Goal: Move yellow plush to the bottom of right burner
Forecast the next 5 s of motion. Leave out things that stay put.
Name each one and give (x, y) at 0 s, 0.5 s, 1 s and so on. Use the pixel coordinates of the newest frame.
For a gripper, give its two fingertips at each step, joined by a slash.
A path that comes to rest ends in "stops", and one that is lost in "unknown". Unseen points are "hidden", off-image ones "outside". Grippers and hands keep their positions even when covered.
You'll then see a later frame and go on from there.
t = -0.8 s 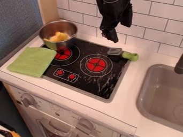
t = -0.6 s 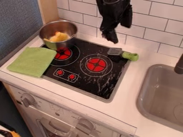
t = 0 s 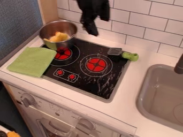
yellow plush toy: (58, 37) (58, 37) (58, 37) (58, 37) (58, 37) (57, 38) (54, 37) (54, 37) (53, 35) (55, 17) (66, 24)
black robot gripper: (96, 35)/(107, 21) (74, 21)/(82, 6) (67, 29)/(74, 15) (60, 37)/(66, 25) (59, 41)/(65, 31) (59, 42)/(66, 33) (59, 42)/(63, 37) (59, 42)/(63, 37) (61, 39)/(65, 32) (66, 21)/(70, 13) (70, 30)/(80, 26)

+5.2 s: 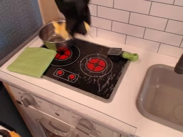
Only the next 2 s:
yellow plush toy: (71, 29) (92, 58) (105, 75) (101, 82) (99, 82)
black robot gripper: (72, 37)/(84, 34) (91, 67)/(104, 62) (106, 84)/(117, 77) (104, 90)/(116, 84) (103, 90)/(114, 84)

